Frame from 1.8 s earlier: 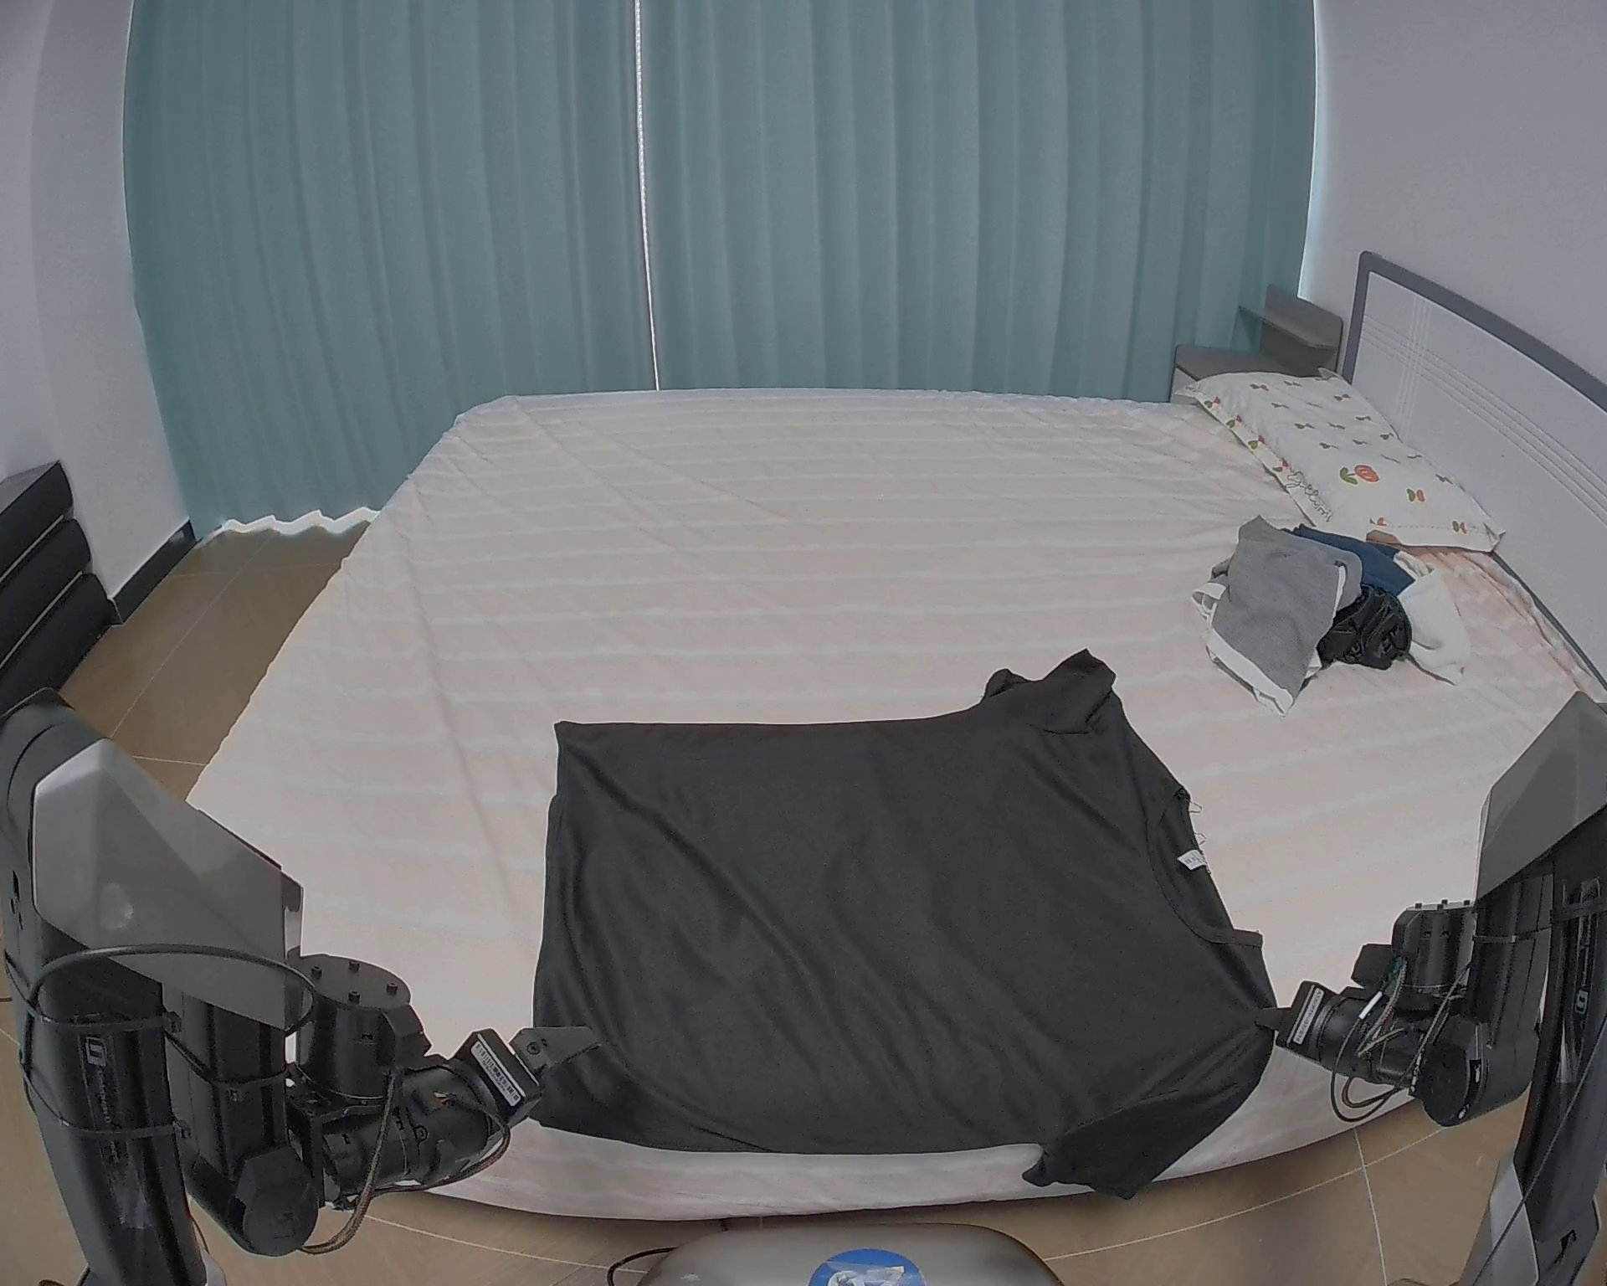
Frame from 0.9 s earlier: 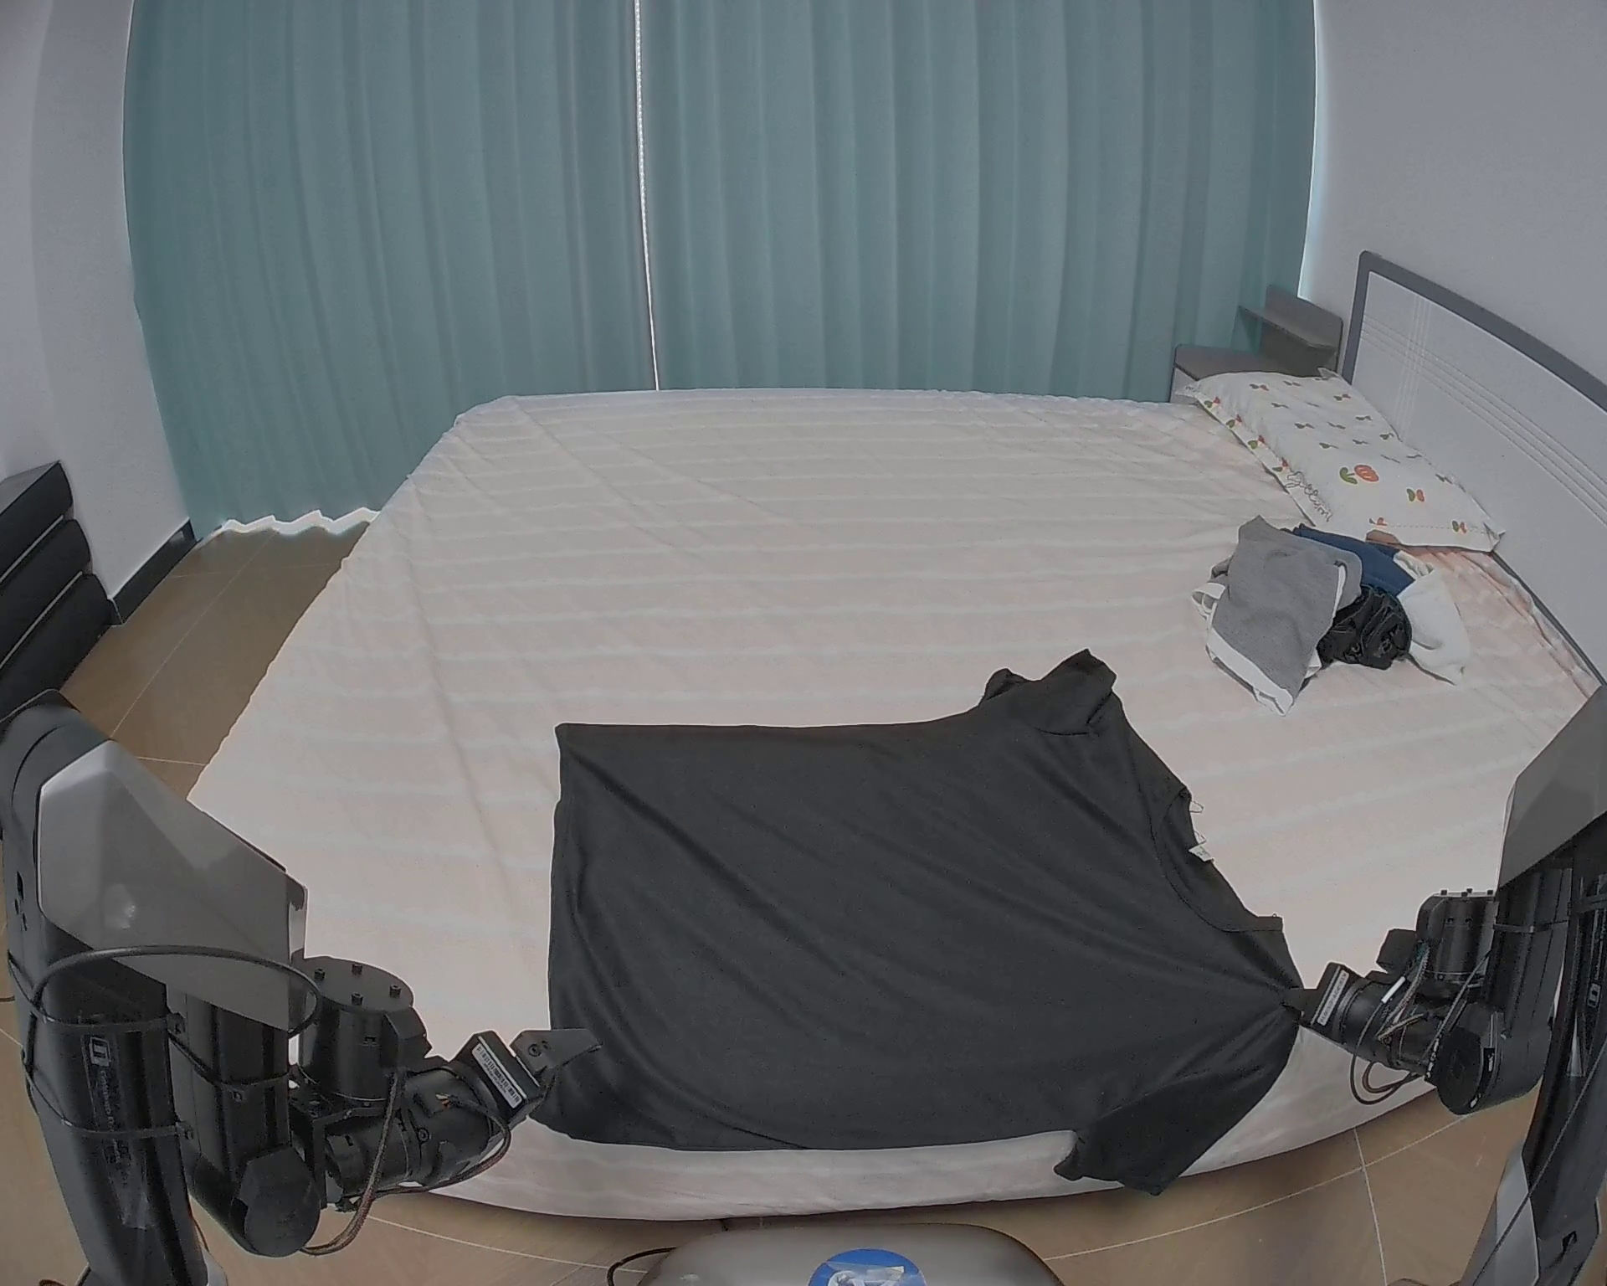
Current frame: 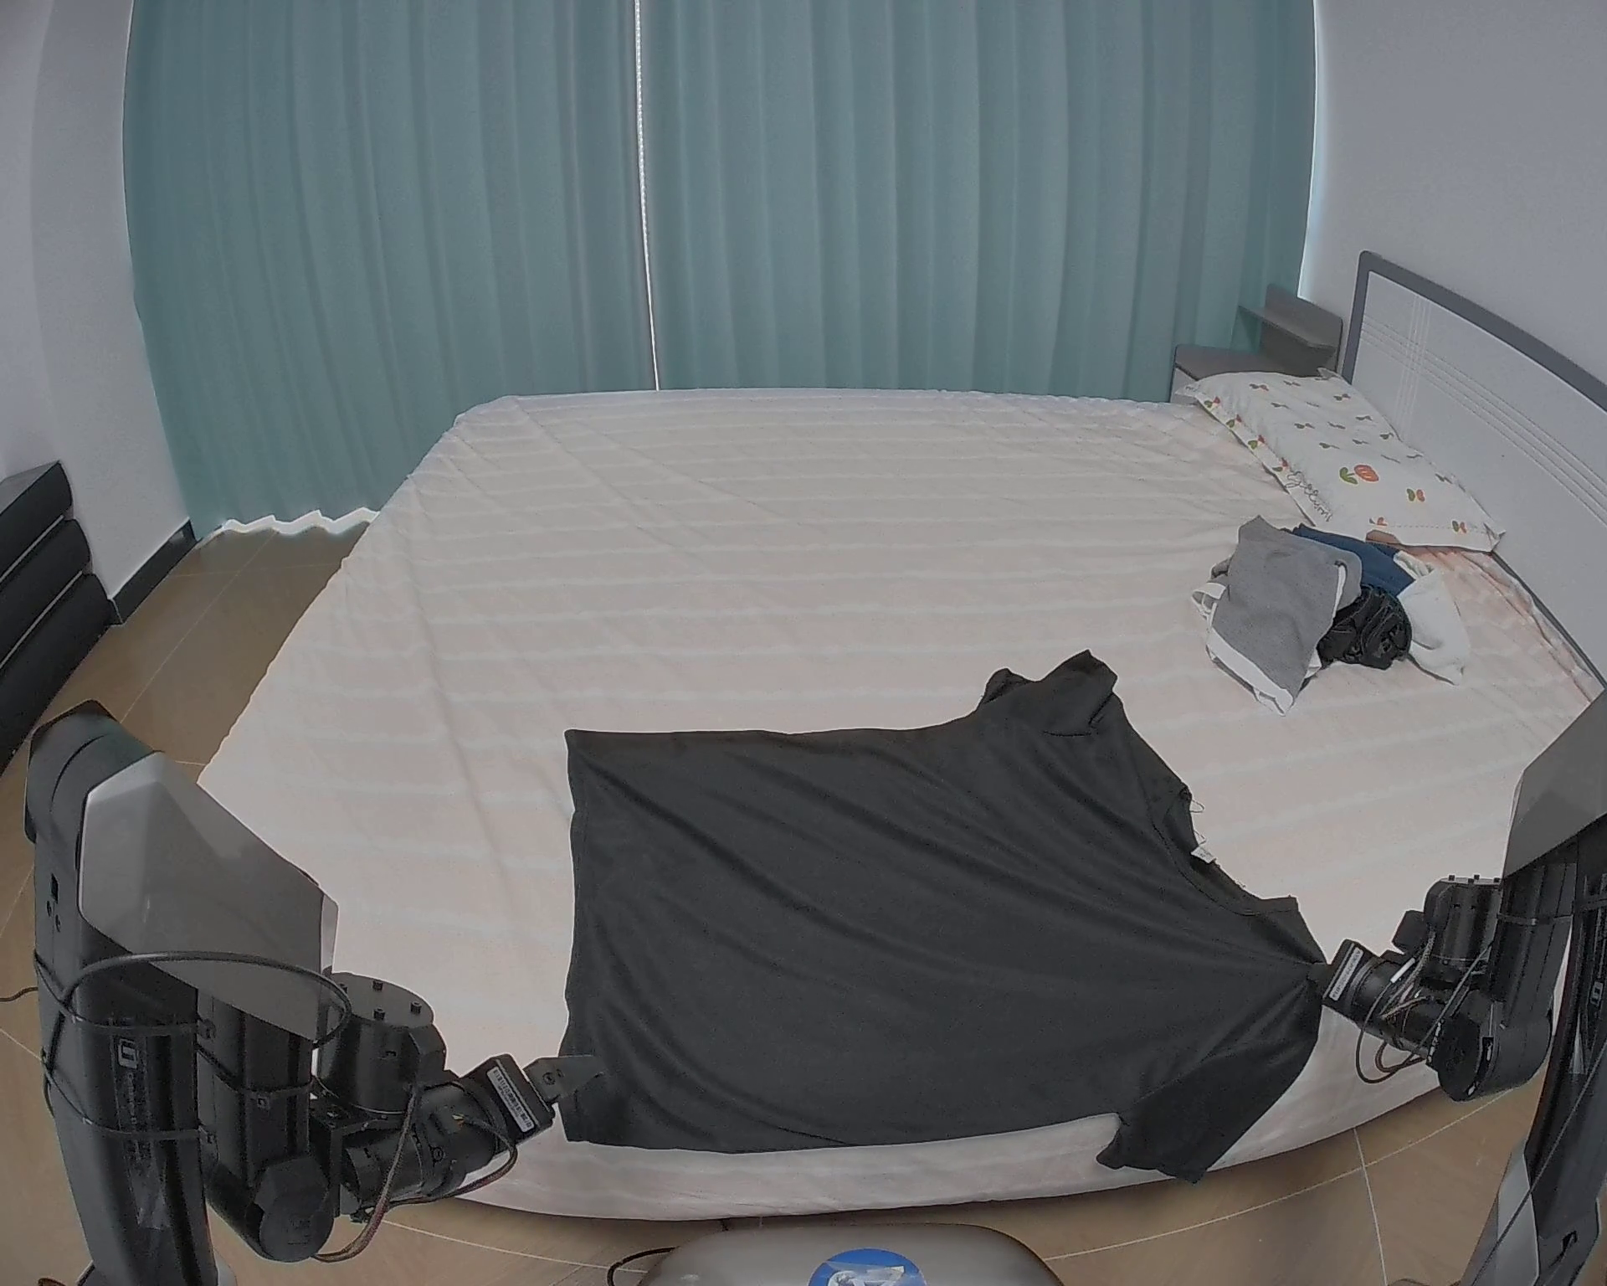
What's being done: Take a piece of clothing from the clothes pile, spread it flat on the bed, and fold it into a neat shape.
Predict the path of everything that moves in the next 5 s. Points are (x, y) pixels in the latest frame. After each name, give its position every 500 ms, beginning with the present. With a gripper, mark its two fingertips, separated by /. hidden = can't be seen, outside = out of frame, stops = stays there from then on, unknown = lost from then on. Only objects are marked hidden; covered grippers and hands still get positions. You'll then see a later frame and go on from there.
dark gray T-shirt: (924, 932) (929, 932) (926, 922) (919, 910) (895, 887) (871, 865) (845, 864) (816, 894) (787, 925) (773, 944) (773, 944)
robot's left gripper: (508, 1117)/(593, 1065) (512, 1121)/(603, 1077) (523, 1128)/(615, 1086) (547, 1135)/(640, 1091) (542, 1109)/(634, 1059) (548, 1100)/(638, 1049) (547, 1092)/(634, 1037) (492, 1051)/(572, 985) (462, 1041)/(538, 976) (391, 1044)/(475, 1023) (377, 1113)/(467, 1117)
robot's right gripper: (1320, 965)/(1323, 967) (1325, 959)/(1329, 961) (1303, 911)/(1362, 956) (1307, 886)/(1366, 931) (1305, 885)/(1364, 930) (1289, 887)/(1344, 937) (1281, 889)/(1334, 942) (1250, 898)/(1299, 957) (1215, 939)/(1269, 995) (1205, 962)/(1260, 1016) (1198, 975)/(1255, 1026)

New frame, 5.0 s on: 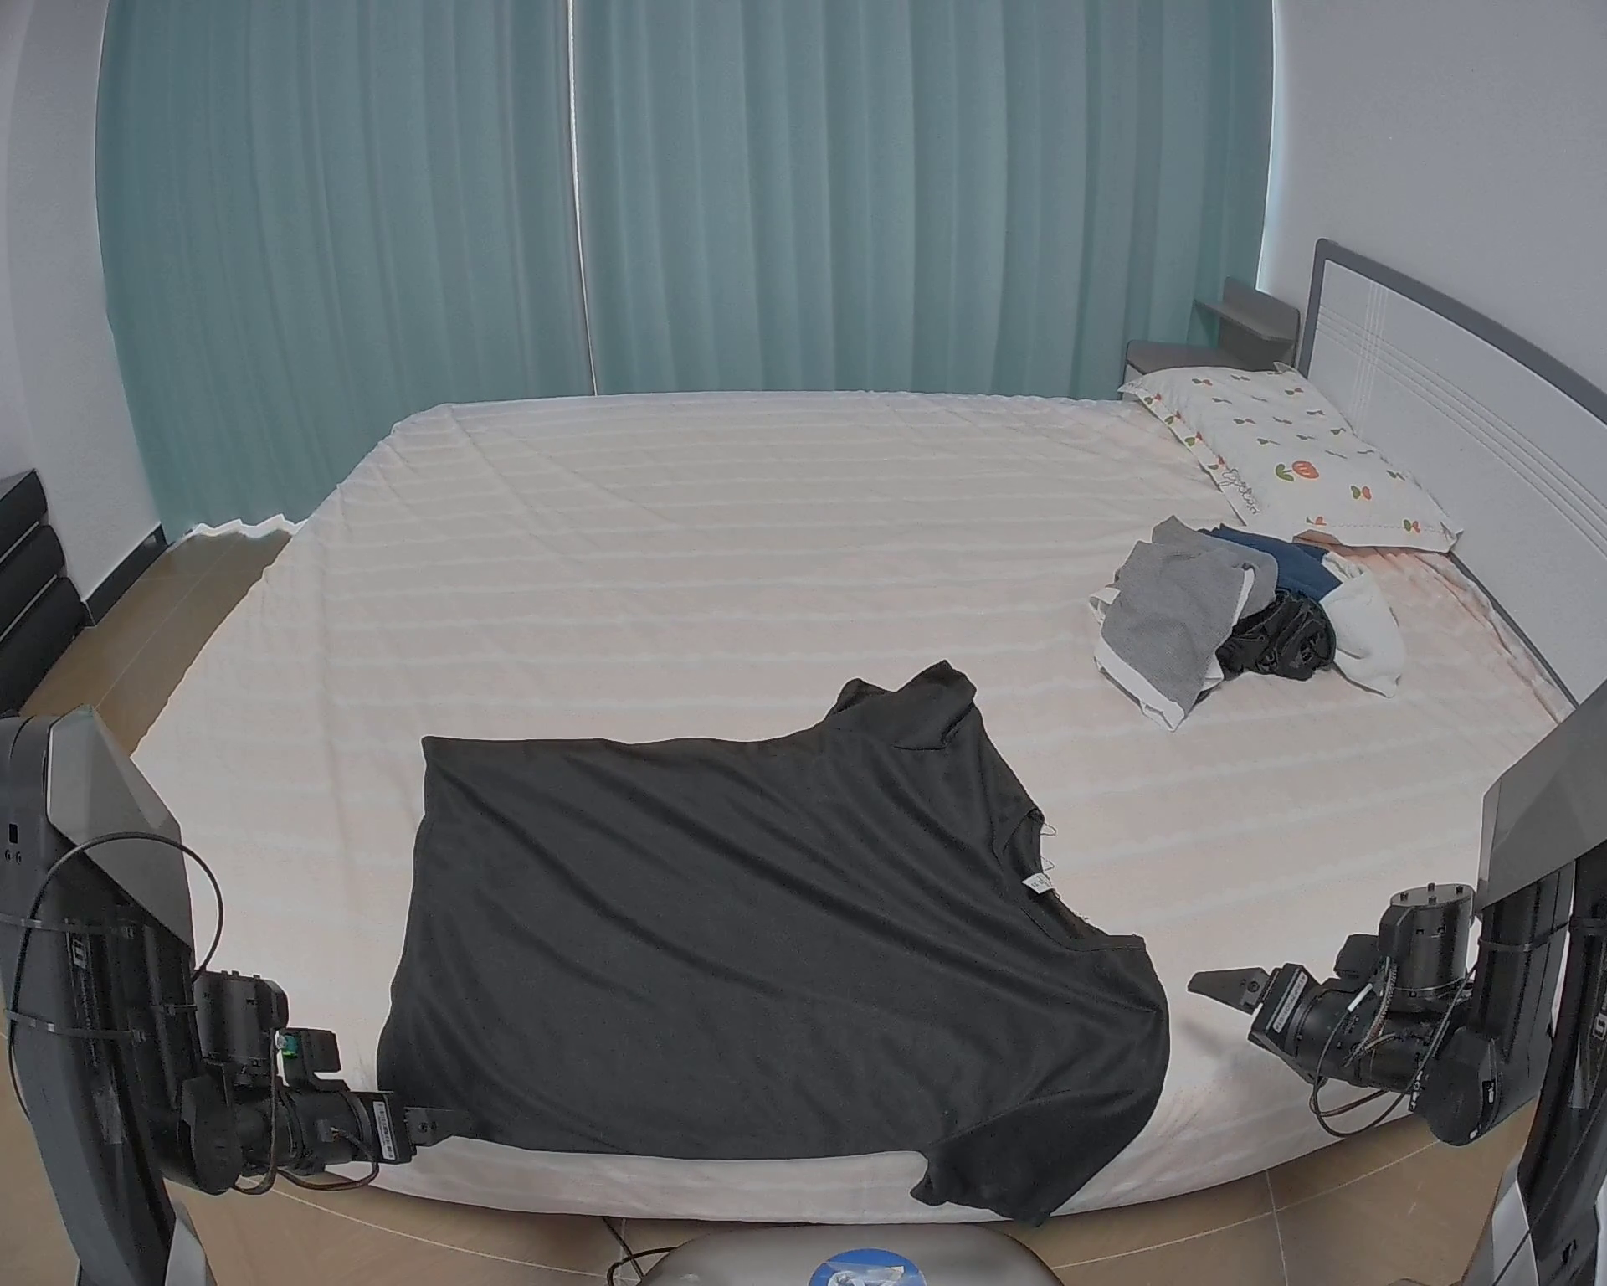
dark gray T-shirt: (773, 944) (773, 944) (773, 944) (771, 947) (771, 942) (776, 937) (777, 927) (778, 917) stops
robot's left gripper: (377, 1113)/(467, 1117) (373, 1101)/(461, 1106) (397, 1094)/(473, 1101) (413, 1103)/(419, 1103) (412, 1060)/(417, 1058) (411, 1036)/(415, 1033) stops
robot's right gripper: (1198, 975)/(1255, 1026) (1195, 981)/(1253, 1031) (1195, 978)/(1253, 1028) (1194, 981)/(1252, 1031) (1174, 1000)/(1235, 1047) (1117, 1008)/(1180, 1032) (1127, 924)/(1131, 926) (1088, 856)/(1127, 872) (1098, 927)/(1167, 958) (1063, 1011)/(1135, 1028) (1040, 1039)/(1119, 1044)

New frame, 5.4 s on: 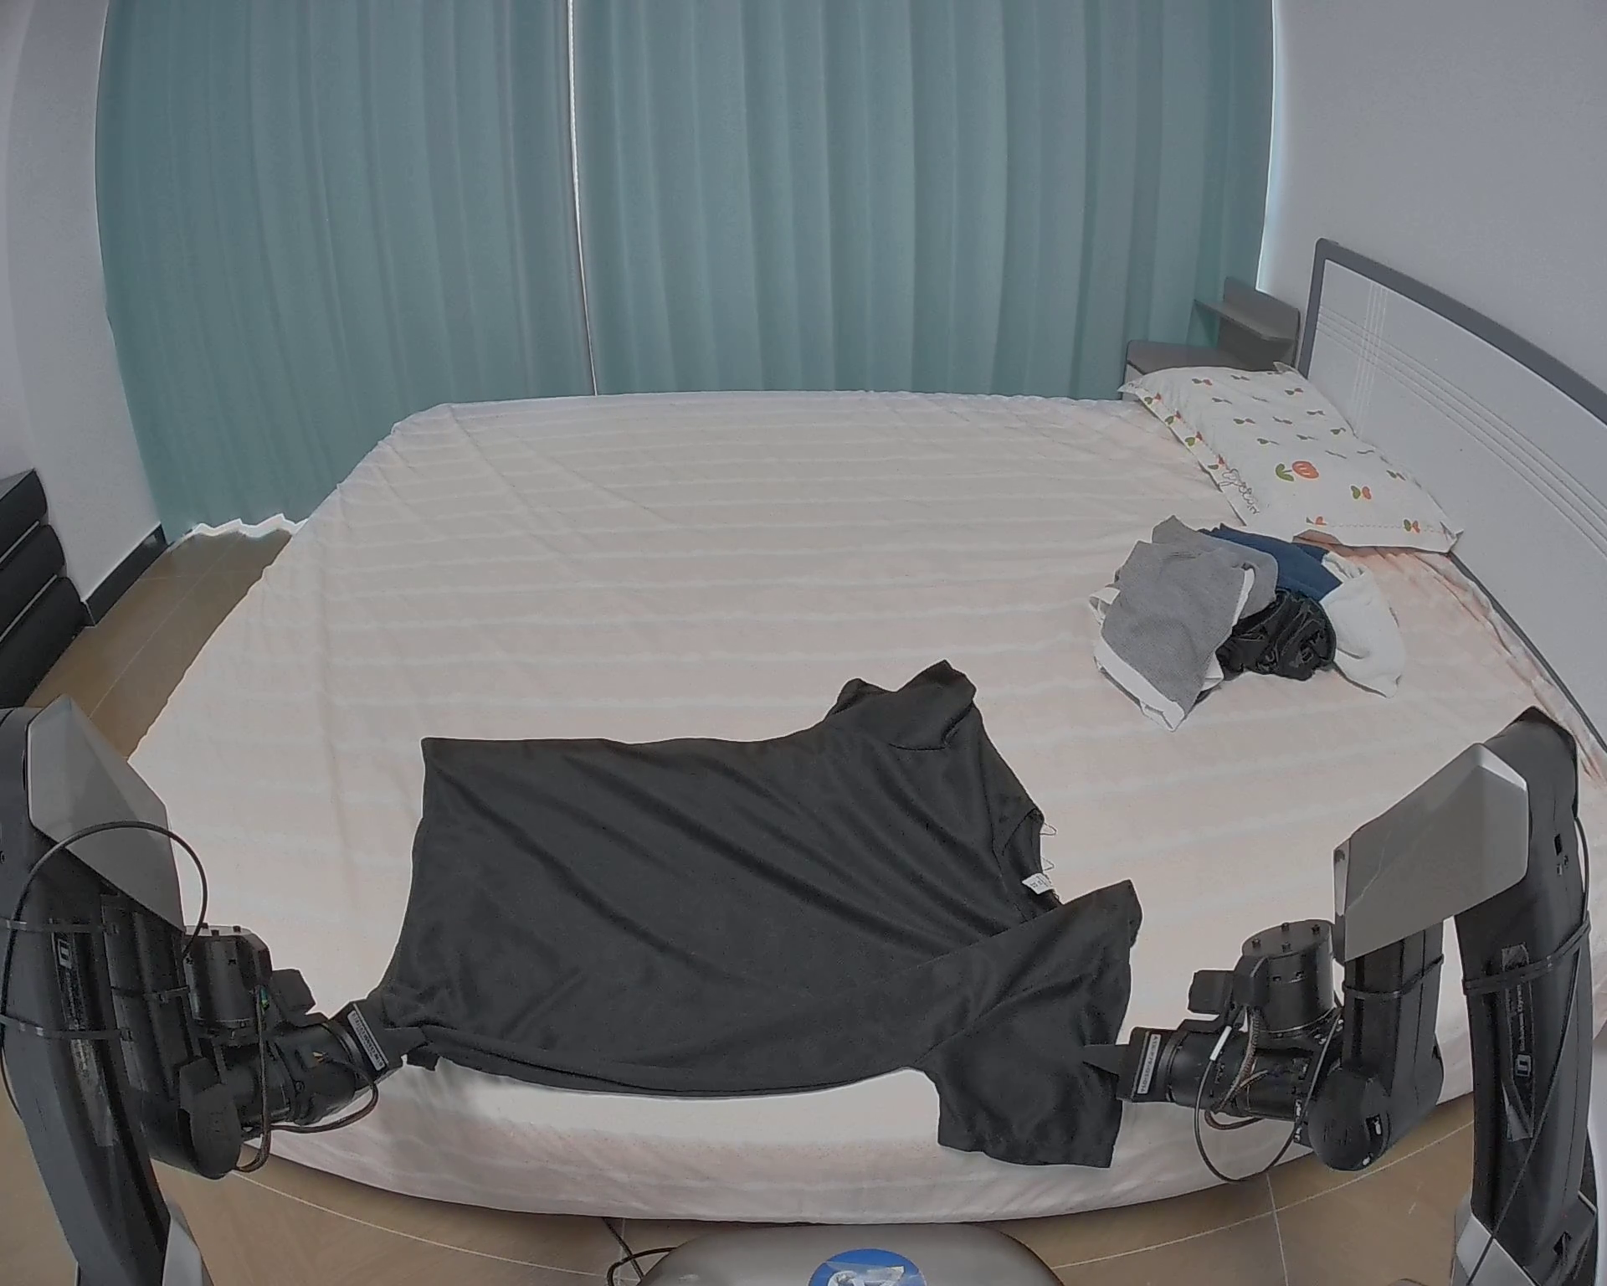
dark gray T-shirt: (778, 914) (772, 920) (755, 938) (736, 958) (728, 970) (737, 938) (743, 894) stops
robot's left gripper: (417, 1038)/(421, 1036) (390, 1021)/(395, 1019) (338, 1018)/(342, 1016) (300, 1052)/(306, 1052) (293, 1090)/(299, 1091) (294, 1033)/(300, 1032) (293, 960)/(298, 958) (299, 1006)/(304, 1004) (297, 994)/(303, 992) (343, 951)/(347, 947) (362, 940)/(366, 936)
robot's right gripper: (1088, 1043)/(1100, 1044) (1125, 1073)/(1129, 1073) (1114, 1108)/(1119, 1108) (1100, 1168)/(1104, 1167) (1098, 1187)/(1102, 1185) (1112, 1073)/(1116, 1072) (1109, 939)/(1113, 939) (1135, 956)/(1139, 956) (1125, 960)/(1129, 961) (1085, 922)/(1089, 923) (1066, 919)/(1069, 921)

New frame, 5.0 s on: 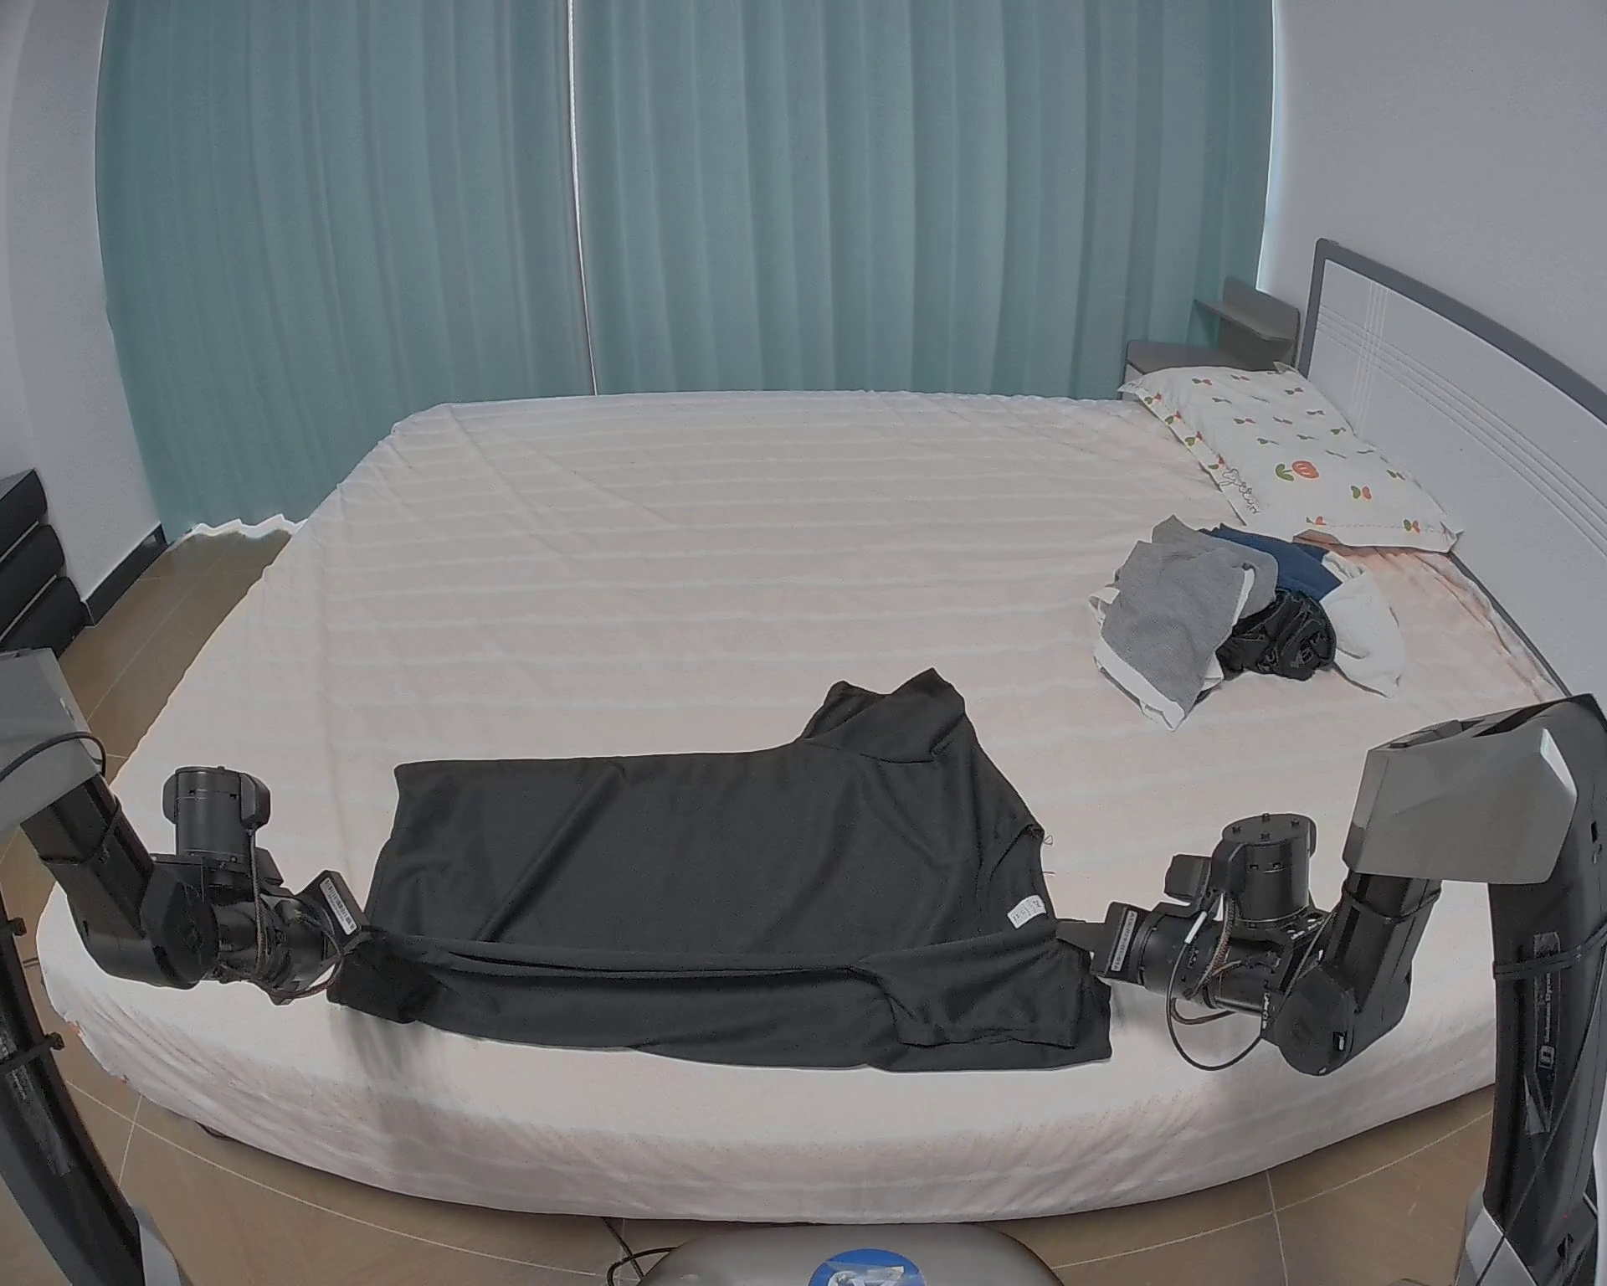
dark gray T-shirt: (741, 899) (741, 899) (741, 899) (741, 899) (753, 898) (782, 895) (827, 902) (832, 932) stops
robot's left gripper: (362, 940)/(366, 936) (362, 927)/(366, 923) (346, 963)/(407, 892) (315, 944)/(364, 859) (317, 958)/(364, 870) (320, 957)/(367, 869) (327, 966)/(375, 878) (375, 1005)/(435, 923) (408, 1021)/(481, 951) (421, 1017)/(489, 957) (436, 963)/(439, 958)
robot's right gripper: (1066, 919)/(1069, 921) (1061, 926)/(1065, 927) (1028, 913)/(1098, 939) (1085, 880)/(1134, 940) (1092, 878)/(1138, 942) (1095, 866)/(1141, 931) (1099, 854)/(1143, 919) (1094, 862)/(1141, 927) stops

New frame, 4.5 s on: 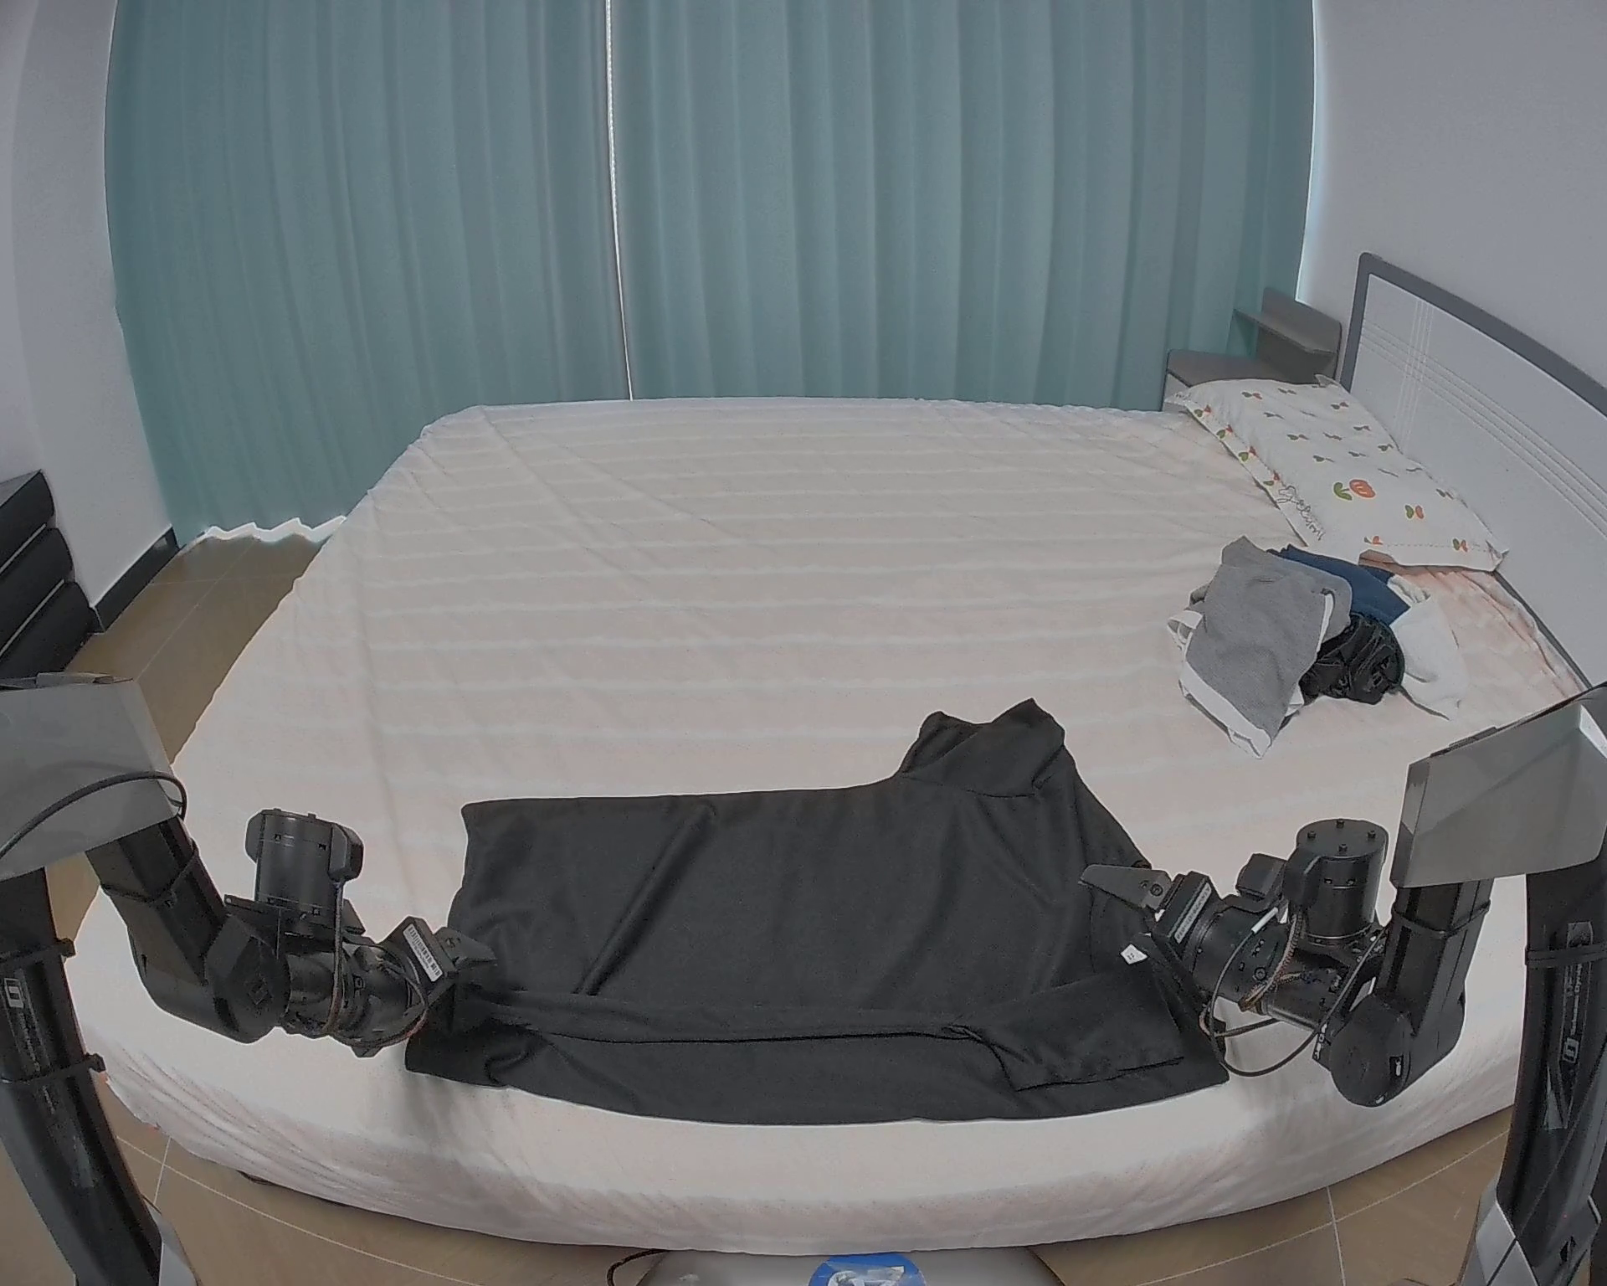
robot's left gripper: (421, 1017)/(489, 957) (436, 963)/(439, 958) (428, 927)/(431, 922) (416, 937)/(419, 932) (418, 947)/(421, 942) (418, 947)/(421, 943) (418, 947)/(421, 942) (419, 946)/(421, 942) (420, 948)/(423, 944) (420, 947)/(423, 943) (394, 980)/(450, 899)
robot's right gripper: (1092, 867)/(1139, 930) (1093, 867)/(1139, 931) (1093, 867)/(1140, 931) (1108, 864)/(1159, 923) (1127, 899)/(1185, 941) (1112, 931)/(1170, 967) (1118, 956)/(1156, 975) (1159, 946)/(1162, 948) (1177, 896)/(1179, 899) (1166, 912)/(1169, 914) (1142, 901)/(1183, 937)

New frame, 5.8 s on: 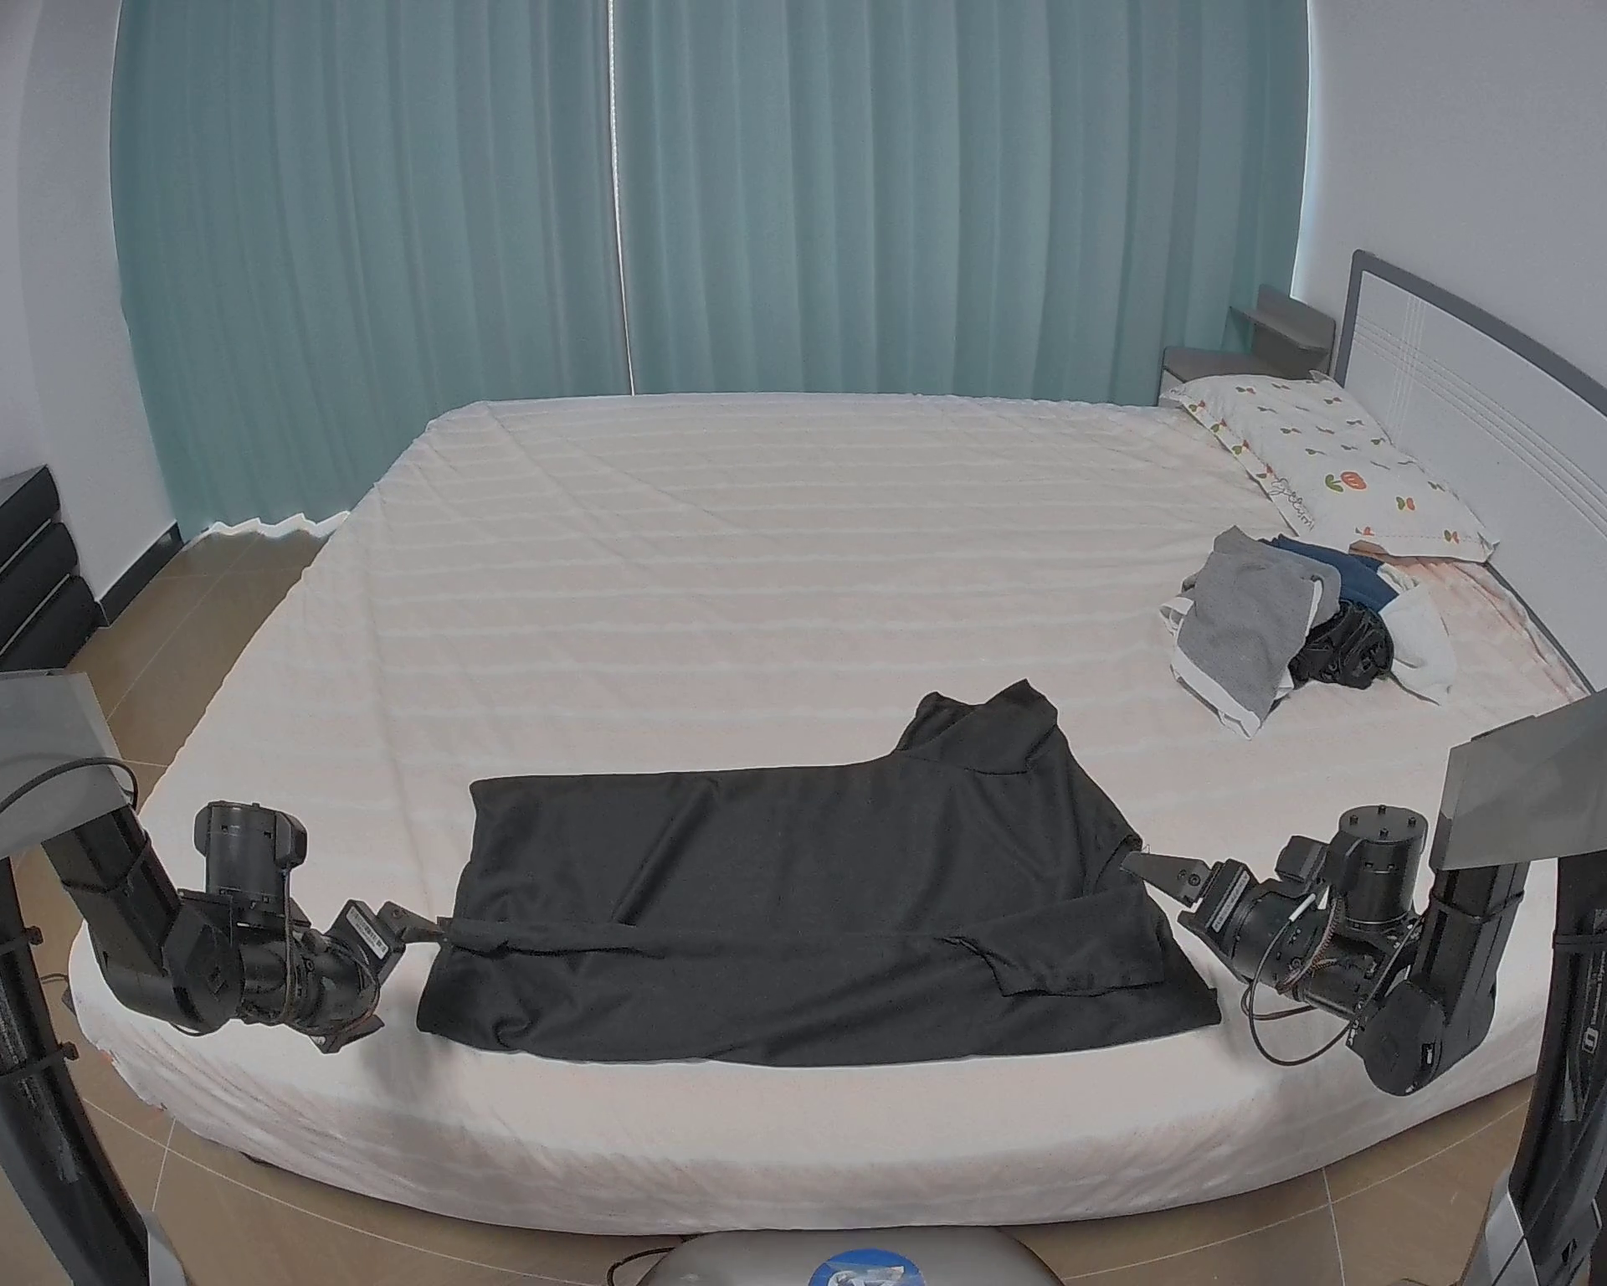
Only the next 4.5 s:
robot's left gripper: (382, 1015)/(441, 932) (414, 1046)/(486, 974) (432, 1013)/(501, 951) (441, 993)/(445, 989) (436, 987)/(440, 983) (437, 986)/(441, 982) (424, 982)/(428, 978) (404, 998)/(409, 995) (402, 1031)/(418, 1020) (357, 1039)/(437, 982)
robot's right gripper: (1135, 852)/(1186, 908) (1155, 888)/(1195, 966) (1153, 911)/(1196, 988) (1148, 942)/(1198, 1013) (1148, 954)/(1205, 1017) (1155, 936)/(1201, 988) (1193, 980)/(1196, 983) (1207, 993)/(1211, 996) (1201, 1025)/(1205, 1027) (1186, 964)/(1260, 1007)

